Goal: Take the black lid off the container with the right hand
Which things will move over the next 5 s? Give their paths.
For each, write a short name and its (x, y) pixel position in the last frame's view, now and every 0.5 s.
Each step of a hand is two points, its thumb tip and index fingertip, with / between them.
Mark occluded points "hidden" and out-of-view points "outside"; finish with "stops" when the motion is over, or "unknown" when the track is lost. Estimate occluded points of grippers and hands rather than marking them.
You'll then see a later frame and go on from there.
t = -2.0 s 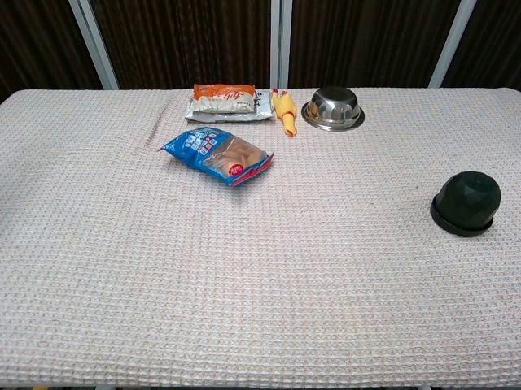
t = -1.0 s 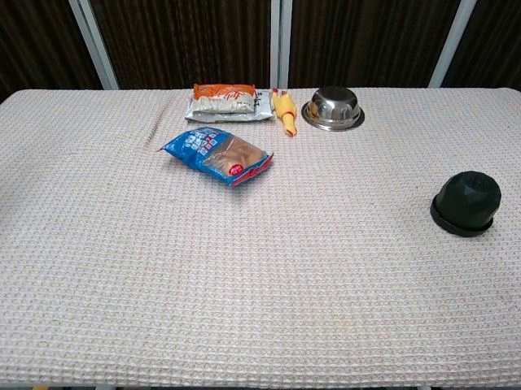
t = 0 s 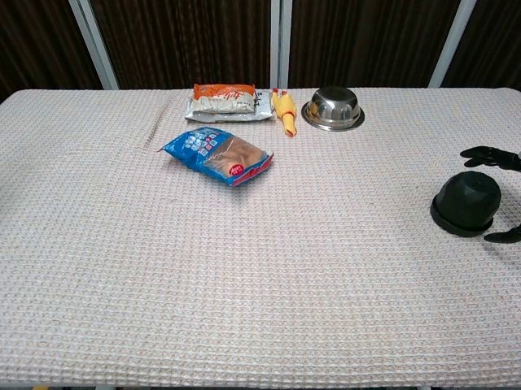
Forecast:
black dome lid: (467, 201) (467, 201) (467, 201) (467, 200) (469, 196) (474, 181) (483, 142) (490, 119) (499, 63) (497, 111) (462, 151)
black round tray: (462, 214) (462, 214) (462, 214) (462, 214) (462, 210) (466, 194) (473, 155) (479, 134) (488, 78) (487, 126) (454, 165)
right robot hand: (484, 238)/(461, 154) (475, 237)/(452, 156) (466, 239)/(444, 160) (462, 235)/(443, 158) (460, 230)/(443, 156) (466, 214)/(446, 154) (474, 178)/(454, 124) (481, 160)/(460, 99) (495, 110)/(463, 40) (491, 156)/(465, 90) (455, 189)/(434, 133)

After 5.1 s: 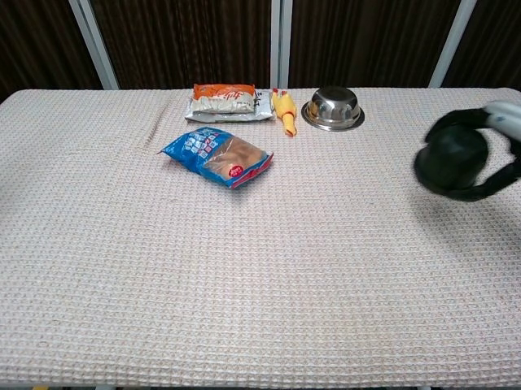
black dome lid: (453, 158) (514, 126) (411, 124) (366, 158) (466, 151) (449, 181) (446, 197) (448, 199) (449, 196) (485, 159) (516, 173)
black round tray: (446, 171) (507, 140) (405, 140) (361, 173) (458, 165) (443, 194) (442, 210) stops
right robot hand: (447, 194)/(426, 140) (511, 162)/(490, 109) (405, 164)/(382, 108) (364, 198)/(337, 144) (459, 187)/(437, 136) (444, 214)/(422, 167) (448, 230)/(417, 167) (459, 225)/(428, 149) (458, 213)/(430, 139) (495, 175)/(477, 98) outside

